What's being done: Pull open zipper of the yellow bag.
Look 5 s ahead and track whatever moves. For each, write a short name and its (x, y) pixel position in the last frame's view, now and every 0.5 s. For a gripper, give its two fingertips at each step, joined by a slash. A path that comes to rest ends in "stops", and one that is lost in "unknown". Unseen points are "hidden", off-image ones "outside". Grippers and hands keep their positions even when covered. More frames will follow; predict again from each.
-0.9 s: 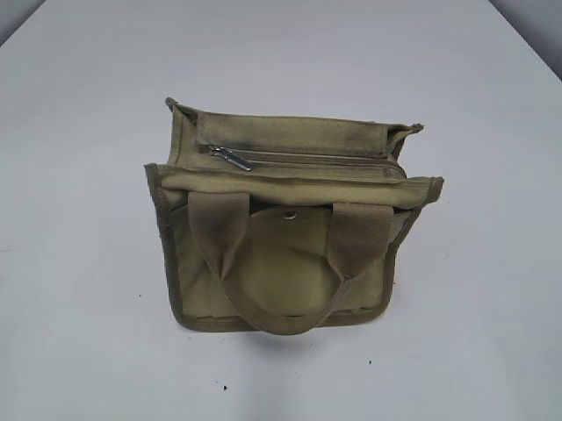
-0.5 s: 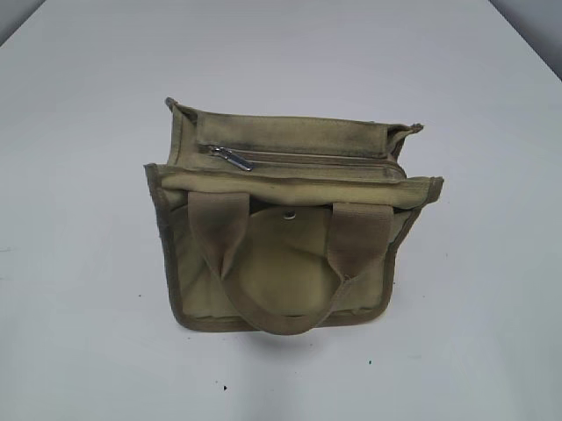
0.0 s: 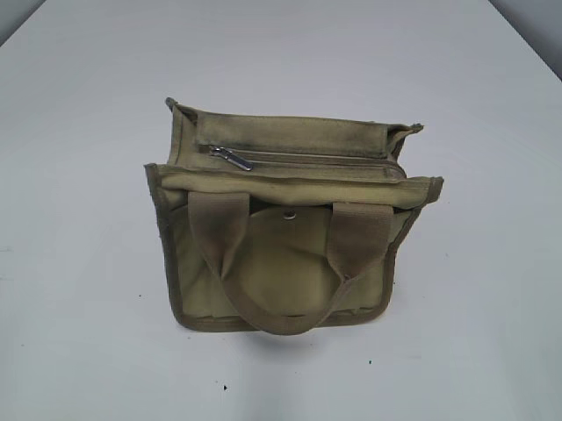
robot's left gripper: outside outside outside outside (115, 110)/(139, 79) (202, 130)/(229, 106) (234, 117)/(237, 115) (238, 117)/(240, 115) (239, 117)/(240, 115) (241, 115)/(242, 114) (244, 114)/(246, 112)
robot's right gripper: outside outside outside outside (369, 125)/(403, 77) (276, 120)/(299, 82) (253, 126)/(271, 94) (243, 133)/(258, 101) (243, 162)/(256, 134) (245, 168)/(245, 168) (354, 168)/(354, 168)

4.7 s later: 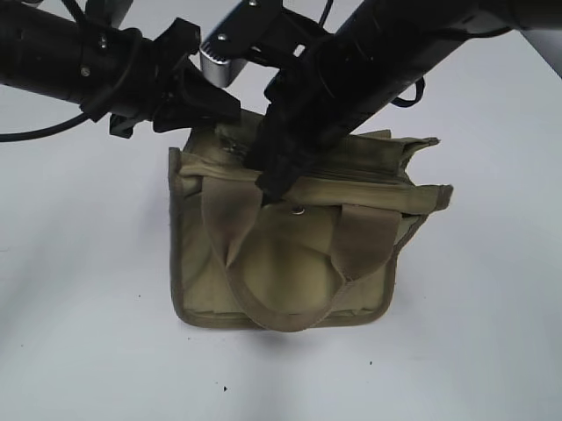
robot's left gripper: (241, 116)/(243, 114) (245, 113)/(247, 112) (244, 116)/(248, 112) (102, 96)/(138, 93) outside outside stops
robot's right gripper: (254, 171)/(254, 171) (434, 165)/(434, 164) (463, 167)/(472, 162) (535, 217)/outside outside outside stops

